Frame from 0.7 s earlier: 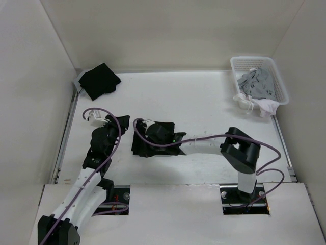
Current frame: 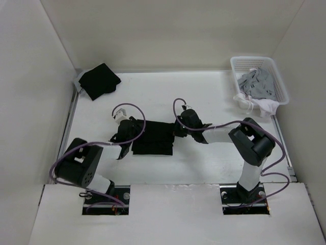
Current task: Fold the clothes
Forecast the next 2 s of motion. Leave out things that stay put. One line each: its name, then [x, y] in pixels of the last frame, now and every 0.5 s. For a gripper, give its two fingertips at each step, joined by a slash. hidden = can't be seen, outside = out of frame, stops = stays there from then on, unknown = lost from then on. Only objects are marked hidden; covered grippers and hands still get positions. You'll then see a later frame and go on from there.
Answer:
robot's left gripper: [141, 127]/[145, 124] [135, 121]/[142, 116] [109, 122]/[119, 114] [101, 131]/[110, 121] [112, 135]/[124, 125]
robot's right gripper: [169, 132]/[169, 132] [168, 123]/[174, 124] [185, 123]/[200, 126] [194, 124]/[208, 128] [194, 123]/[208, 128]

